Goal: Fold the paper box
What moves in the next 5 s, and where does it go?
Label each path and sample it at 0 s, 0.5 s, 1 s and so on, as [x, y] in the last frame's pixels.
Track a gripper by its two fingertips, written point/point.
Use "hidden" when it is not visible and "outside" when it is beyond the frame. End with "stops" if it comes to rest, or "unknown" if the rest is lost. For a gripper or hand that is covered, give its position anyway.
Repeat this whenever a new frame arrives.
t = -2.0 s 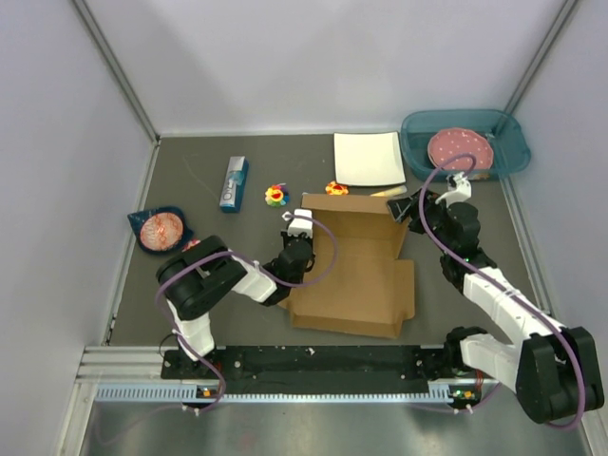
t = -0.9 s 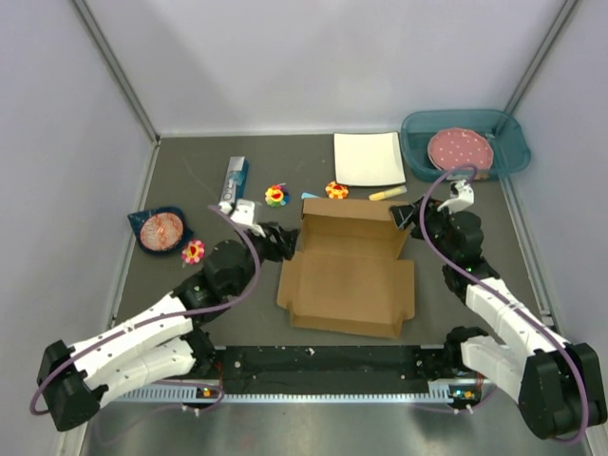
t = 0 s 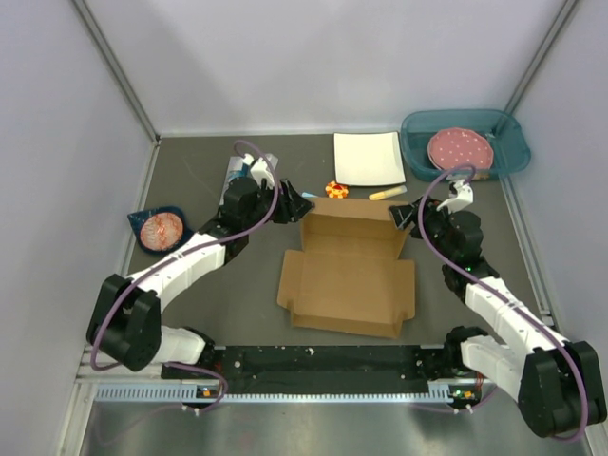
robot's left gripper: [302, 204]/[314, 204] [305, 198]/[311, 198] [304, 200]/[309, 199] [302, 204]/[306, 204] [300, 212]/[303, 211] [290, 215]/[304, 211] [294, 214]/[309, 209] [298, 210]/[311, 207] [302, 209]/[307, 208] [302, 209]/[307, 208] [292, 212]/[307, 209]

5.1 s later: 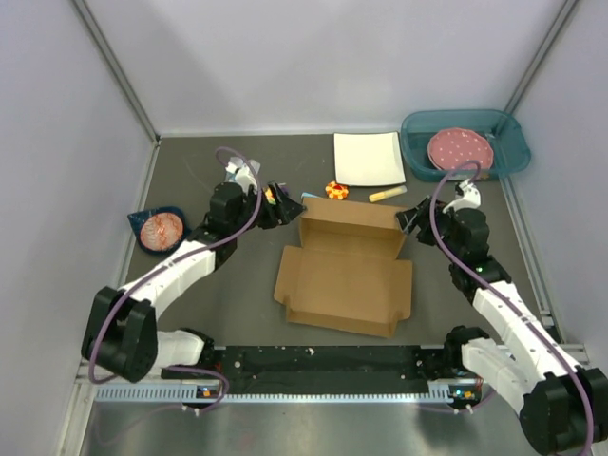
brown cardboard box: [346, 267] [347, 266] [347, 266] [347, 265] [345, 261] [339, 238] [347, 194] [371, 203] [360, 216] [352, 220] [352, 220]
robot's left gripper: [287, 210]/[304, 206] [259, 202]/[282, 199] [240, 249]/[262, 244] [237, 257]/[258, 251] [233, 257]/[255, 249] [215, 231]/[240, 224] [197, 217]/[223, 211] [213, 229]/[236, 222] [235, 242]/[256, 237] [233, 240]/[257, 234] [233, 216]/[258, 205]
robot's right gripper: [399, 213]/[419, 220] [369, 200]/[401, 192] [343, 239]/[360, 213] [352, 223]/[355, 214] [359, 208]/[359, 207] [383, 178]/[383, 178] [418, 211]/[418, 211] [401, 269]/[401, 269] [379, 286]/[380, 287] [364, 269]/[380, 285] [373, 248]/[394, 251]

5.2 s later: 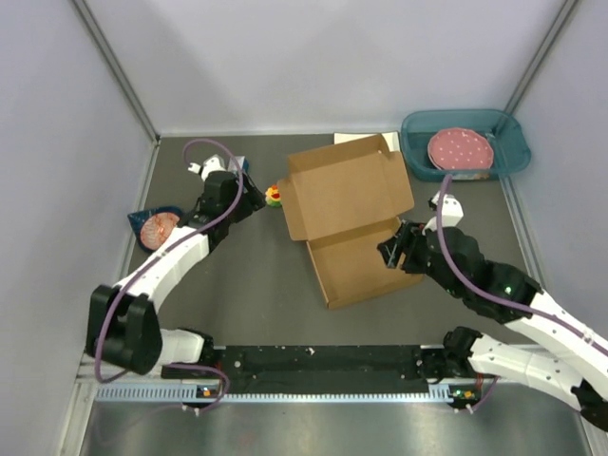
blue toothpaste carton: [234, 183] [234, 183] [234, 183] [234, 183] [234, 184] [228, 181] [291, 187] [351, 224] [361, 269] [355, 313] [346, 338]
robot's left gripper: [240, 208]/[261, 196] [252, 194]/[267, 180] [241, 189]/[259, 173] [217, 173]/[245, 168] [217, 192]/[242, 191] [229, 197]/[234, 196] [254, 152]/[261, 152] [340, 258]/[346, 262] [345, 262]/[350, 266] [346, 331]/[349, 339] [334, 336]/[338, 343]
robot's right gripper: [379, 245]/[401, 246] [380, 242]/[401, 240] [378, 239]/[400, 236] [379, 239]/[402, 233] [381, 238]/[404, 232] [387, 236]/[409, 230] [393, 229]/[416, 223] [405, 225]/[428, 221] [404, 235]/[426, 232] [404, 241]/[427, 240] [401, 264]/[421, 264]

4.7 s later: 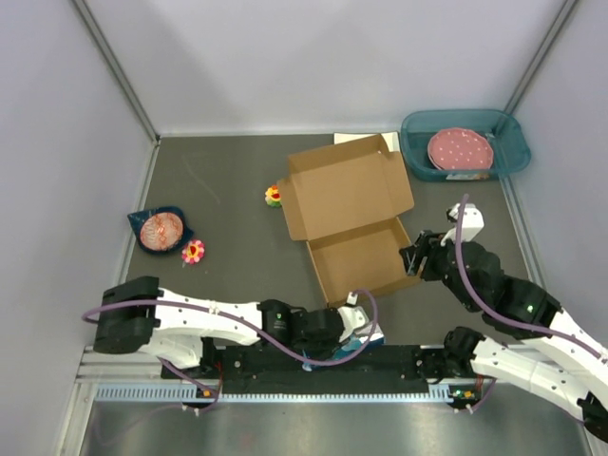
blue toothpaste carton: [344, 346] [348, 332] [349, 331] [349, 331] [349, 331] [351, 329] [349, 330] [345, 330] [333, 331] [327, 331] [324, 332]
robot's left gripper: [329, 347]/[332, 353] [330, 319]/[343, 343] [314, 321]/[314, 321] [285, 349]/[285, 349] [299, 346]/[299, 346] [312, 344]/[312, 344] [309, 340]/[309, 340] [304, 334]/[304, 334] [295, 320]/[295, 320] [264, 312]/[264, 312] [268, 327]/[268, 327]
robot's right gripper: [402, 249]/[423, 248] [398, 273]/[417, 273] [400, 295]/[400, 295] [397, 304]/[397, 304] [391, 308]/[391, 308] [388, 310]/[388, 310] [385, 315]/[385, 315] [382, 317]/[382, 317] [373, 326]/[373, 326] [364, 327]/[364, 327] [364, 327]/[364, 327]

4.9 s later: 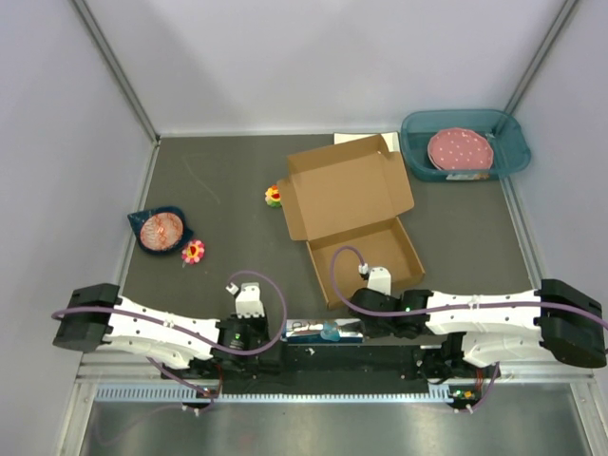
robot's left gripper: [265, 325]/[265, 325] [284, 325]/[284, 325] [271, 320]/[271, 320] [268, 322]/[268, 322] [268, 327]/[268, 327] [276, 328]/[276, 328] stops
robot's right gripper: [364, 327]/[364, 327] [363, 328]/[363, 328] [363, 300]/[363, 300] [324, 318]/[324, 318] [312, 323]/[312, 323] [305, 324]/[306, 324] [313, 313]/[313, 313] [323, 344]/[323, 343] [303, 312]/[303, 312] [303, 326]/[303, 326] [302, 326]/[302, 326]

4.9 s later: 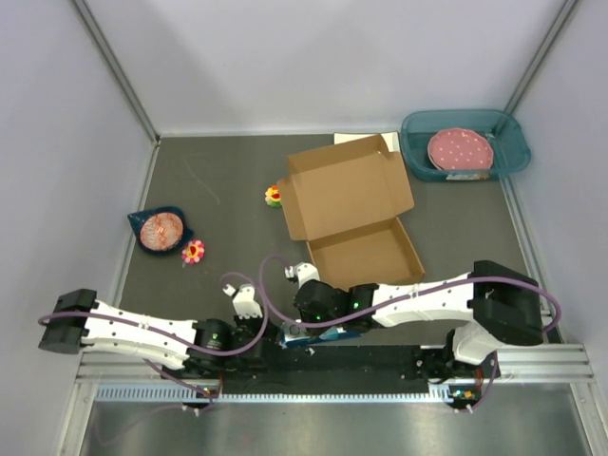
robot's left gripper: [277, 327]/[277, 327] [275, 328]/[275, 328] [279, 328]/[279, 328] [277, 330]/[277, 330] [262, 328]/[262, 328] [273, 343]/[273, 343] [275, 341]/[275, 341] [276, 339]/[276, 339] [280, 338]/[280, 338] [286, 339]/[286, 339] [286, 341]/[286, 341]
robot's right gripper: [302, 326]/[302, 326] [301, 327]/[301, 327] [298, 328]/[298, 328] [295, 329]/[295, 329] [293, 329]/[293, 329] [293, 329]/[293, 329] [292, 329]/[292, 329] [290, 330]/[290, 330] [294, 331]/[294, 331] [328, 327]/[331, 326] [355, 313]/[372, 309]

